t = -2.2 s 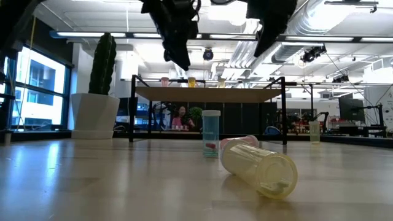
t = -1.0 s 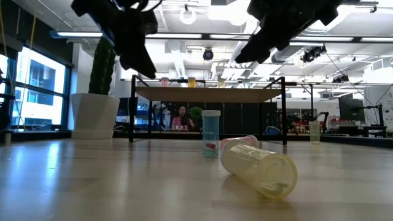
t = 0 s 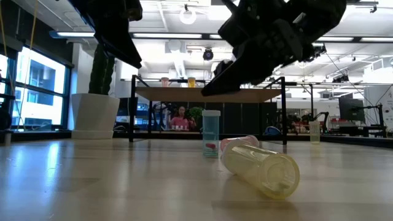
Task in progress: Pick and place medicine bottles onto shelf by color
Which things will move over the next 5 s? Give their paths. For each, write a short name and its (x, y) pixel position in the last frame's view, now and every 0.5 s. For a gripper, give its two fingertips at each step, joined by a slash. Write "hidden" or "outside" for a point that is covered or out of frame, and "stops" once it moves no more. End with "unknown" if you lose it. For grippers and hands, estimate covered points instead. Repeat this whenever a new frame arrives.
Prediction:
blue medicine bottle: (211, 134) (211, 134) (211, 134) (218, 92) (226, 50) (234, 45) (242, 64) (249, 81) stops
robot's right gripper: (211, 88)/(202, 94) (211, 112)/(202, 117) (211, 114)/(204, 117) (208, 96)/(203, 99) (220, 36)/(219, 39) (246, 23)/(248, 25) (250, 56)/(253, 58) (248, 71)/(251, 73) (249, 73)/(252, 76) (249, 72)/(251, 75) (246, 75)/(249, 77)

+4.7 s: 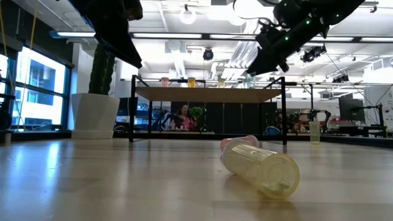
robot's left gripper: (141, 67)/(141, 63) (141, 67)/(141, 63) (141, 67)/(141, 63) (141, 67)/(141, 63) (141, 67)/(141, 63) (138, 70)/(137, 66) (117, 75)/(116, 70) (83, 73)/(78, 66) (29, 57)/(16, 45) outside outside
robot's right gripper: (248, 73)/(250, 75) (246, 74)/(249, 76) (246, 76)/(249, 78) (246, 76)/(249, 78) (247, 77)/(251, 80) (250, 69)/(255, 72) (250, 49)/(253, 55) (246, 36)/(247, 43) stops

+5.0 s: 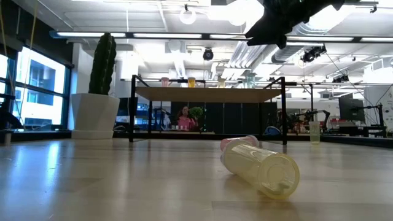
pink medicine bottle: hidden hidden hidden hidden hidden hidden hidden (117, 60) (163, 47) (162, 46) (162, 61)
robot's left gripper: outside outside outside outside outside outside outside (134, 50)/(130, 44) (167, 40)/(167, 40) (159, 33)/(161, 33) (162, 46)/(163, 44)

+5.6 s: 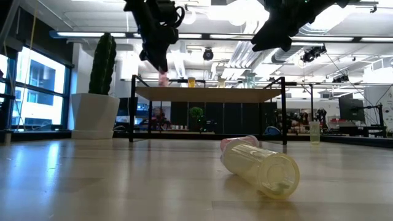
robot's left gripper: (163, 73)/(165, 71) (166, 74)/(168, 73) (164, 78)/(166, 76) (162, 79)/(164, 77) (161, 79)/(164, 77) (162, 77)/(165, 74) (164, 67)/(167, 65) (163, 49)/(166, 46) (169, 51)/(171, 47) (180, 46)/(182, 40) (183, 39)/(183, 32)
robot's right gripper: (251, 43)/(252, 50) (252, 44)/(253, 50) (252, 44)/(253, 51) (252, 44)/(253, 51) (252, 44)/(253, 51) (251, 44)/(253, 51) (252, 44)/(253, 50) (259, 34)/(261, 39) (277, 41)/(282, 45) (298, 66)/(305, 69) (306, 85)/(315, 88)

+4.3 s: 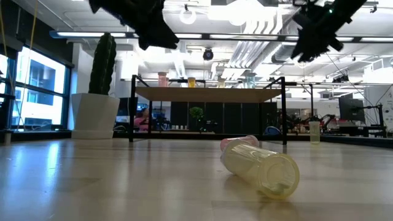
pale yellow medicine bottle: (314, 133) (314, 133) (314, 133) (314, 133) (318, 133) (332, 137) (334, 140) stops
robot's left gripper: (176, 46)/(178, 42) (182, 43)/(183, 36) (183, 40)/(182, 34) (179, 48)/(178, 42) stops
robot's right gripper: (291, 59)/(298, 62) (299, 73)/(307, 77) (306, 94)/(316, 97) (307, 112)/(319, 114) (309, 121)/(320, 122) (312, 125)/(323, 126) (321, 125)/(329, 126) (334, 135)/(339, 134) (335, 142)/(340, 139) stops

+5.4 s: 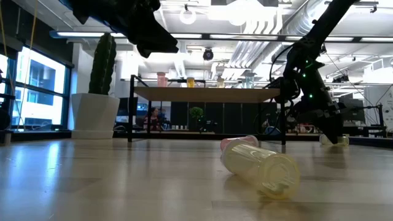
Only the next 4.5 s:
pale yellow medicine bottle: (334, 141) (339, 137) (340, 113) (317, 83) (286, 49) (250, 22) (217, 12) (197, 13) (192, 13) (192, 13)
robot's left gripper: (178, 50)/(177, 44) (178, 50)/(177, 44) (178, 50)/(177, 44) (178, 50)/(177, 44) (182, 43)/(183, 35) (188, 39)/(188, 27) (192, 23)/(191, 9) (193, 18)/(192, 5) (194, 14)/(193, 1) (194, 13)/(193, 3)
robot's right gripper: (337, 143)/(341, 141) (343, 139)/(347, 137) (340, 116)/(346, 114) (315, 86)/(320, 87) (282, 45)/(283, 50) (246, 21)/(245, 28) (215, 12)/(213, 19) (196, 11)/(195, 17) (190, 10)/(189, 16) (190, 12)/(189, 18)

